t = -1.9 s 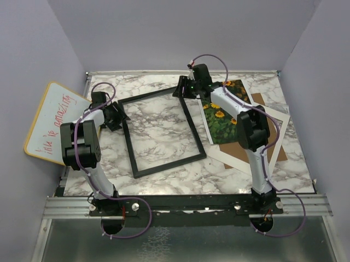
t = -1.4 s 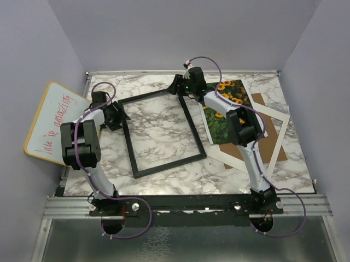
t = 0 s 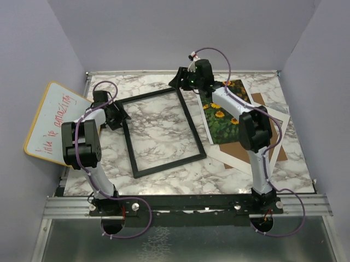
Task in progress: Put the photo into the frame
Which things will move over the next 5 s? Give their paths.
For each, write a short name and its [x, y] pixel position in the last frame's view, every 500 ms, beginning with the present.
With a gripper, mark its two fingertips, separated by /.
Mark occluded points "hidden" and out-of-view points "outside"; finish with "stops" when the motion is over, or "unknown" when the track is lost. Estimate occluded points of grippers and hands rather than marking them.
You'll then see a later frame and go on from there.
white paper mat: [250, 136] [250, 136] [250, 136] [250, 136] [250, 136] [246, 133] stops
sunflower photo: [230, 111] [230, 111] [230, 111] [230, 111] [230, 111] [229, 110] [232, 110] [233, 109] [234, 108] [235, 106] [235, 105]
robot's left gripper: [121, 125]/[129, 118] [116, 120]/[125, 113] [146, 107]/[157, 102] [203, 122]/[213, 123] [224, 144]/[233, 147] [230, 149]/[238, 152] [230, 147]/[237, 150] [227, 144]/[234, 146] [225, 143]/[232, 145] [222, 139]/[229, 141] [214, 126]/[226, 128]
robot's right gripper: [170, 84]/[178, 85] [201, 114]/[212, 114] [239, 132]/[250, 139] [269, 150]/[280, 165] [268, 153]/[274, 169] [259, 147]/[263, 163] [250, 147]/[253, 163] [245, 152]/[248, 166] [242, 159]/[244, 170] [242, 162]/[244, 167] [243, 162]/[244, 167]

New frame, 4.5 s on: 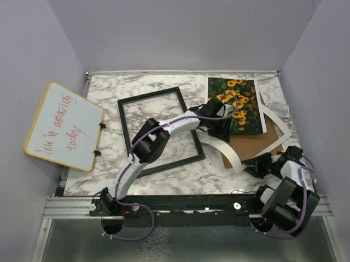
white paper mat: [243, 134] [244, 133] [246, 132] [246, 131] [248, 129] [249, 127] [231, 130] [203, 122] [182, 103] [170, 92] [166, 87]
robot's left gripper: [222, 139]/[229, 141] [213, 126]/[225, 128] [203, 131]/[218, 131] [214, 145]/[227, 141] [226, 136]/[229, 134] [225, 136]/[225, 136] [201, 136]/[201, 136] [178, 114]/[178, 114] [162, 80]/[162, 80] [159, 75]/[159, 75] [161, 75]/[161, 75]
robot's right gripper: [242, 162]/[244, 167] [243, 162]/[244, 167] [242, 161]/[243, 166] [241, 160]/[242, 164] [241, 158]/[241, 163] [241, 154]/[242, 167] [250, 144]/[253, 158] [248, 138]/[254, 150] [246, 121]/[253, 130] [222, 83]/[230, 85] [208, 70]/[214, 60]

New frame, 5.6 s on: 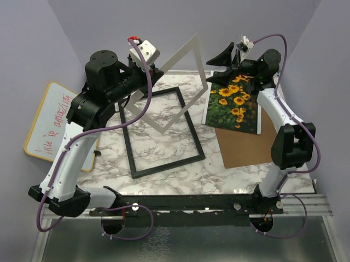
white paper mat: [170, 87] [172, 87] [174, 86] [175, 90] [177, 95] [177, 108] [176, 121] stops
robot's left gripper: [163, 71]/[163, 71] [164, 73]/[164, 73] [164, 70]/[164, 70] [153, 63]/[153, 63] [124, 56]/[150, 62] [122, 77]/[145, 75] [116, 108]/[133, 103] [112, 114]/[128, 108] [113, 117]/[127, 112] [122, 113]/[133, 110] [124, 111]/[134, 108]
robot's right gripper: [206, 79]/[206, 64] [198, 73]/[201, 59] [200, 85]/[198, 74] [200, 88]/[200, 88] [198, 91]/[198, 91] [196, 103]/[196, 103] [192, 117]/[193, 117] [199, 121]/[199, 121] [200, 117]/[200, 117] stops

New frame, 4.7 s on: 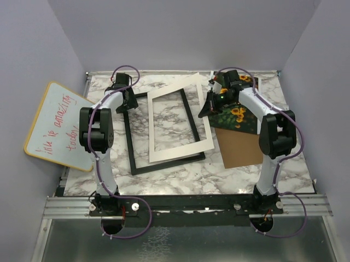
white paper mat: [178, 119] [176, 121] [174, 123] [167, 125] [162, 126] [161, 127] stops
robot's left gripper: [123, 112]/[134, 108] [124, 111]/[134, 108] [122, 109]/[137, 104] [119, 106]/[135, 99] [119, 105]/[135, 98] [119, 105]/[135, 99] [119, 106]/[135, 99] [118, 104]/[134, 98] [128, 108]/[140, 102] [131, 111]/[139, 106] [131, 112]/[139, 107]
robot's right gripper: [200, 116]/[200, 116] [202, 119]/[202, 119] [198, 121]/[198, 121] [187, 122]/[187, 122] [182, 120]/[182, 120] [181, 126]/[182, 127] [178, 120]/[186, 124] [186, 115]/[195, 116] [184, 105]/[186, 106] [176, 90]/[178, 91] [176, 91]/[178, 92]

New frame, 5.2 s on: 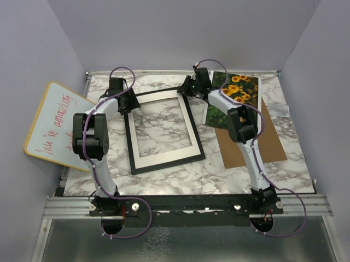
robot's left gripper: [130, 110]/[139, 106] [129, 112]/[138, 108] [130, 109]/[139, 105] [125, 97]/[140, 90] [142, 91]/[156, 86] [202, 108]/[213, 106] [203, 113]/[213, 111] [202, 119]/[215, 116] [206, 122]/[216, 118] [214, 125]/[214, 125] [204, 117]/[204, 117]
robot's right gripper: [177, 92]/[179, 93] [177, 94]/[179, 94] [172, 93]/[176, 94] [188, 77]/[194, 77] [243, 104]/[252, 111] [246, 121]/[254, 130] [245, 121]/[253, 130] [244, 122]/[251, 130] [243, 121]/[249, 129] [241, 121]/[247, 129] [240, 113]/[249, 123]

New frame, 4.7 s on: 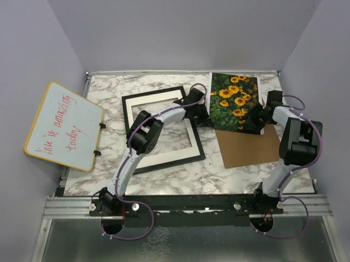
sunflower photo: [235, 103] [224, 107] [213, 111] [211, 111] [209, 112] [193, 109] [181, 105] [180, 104] [179, 104] [178, 105] [176, 106]
robot's left gripper: [213, 124]/[213, 124] [199, 108]/[199, 108] [187, 106]/[187, 106] [185, 104]/[185, 104] [185, 102]/[185, 102] [171, 81]/[171, 81] [169, 79]/[169, 79] [159, 73]/[159, 73] [158, 72]/[158, 72] [156, 72]/[156, 72] [156, 76]/[156, 76]
robot's right gripper: [241, 120]/[248, 128] [236, 102]/[245, 113] [214, 73]/[224, 83] [210, 78]/[220, 89] [207, 77]/[219, 84] [212, 93]/[224, 88] [194, 121]/[205, 108] [179, 132]/[189, 116] [177, 134]/[187, 118] [177, 138]/[186, 123] [175, 131]/[185, 119]

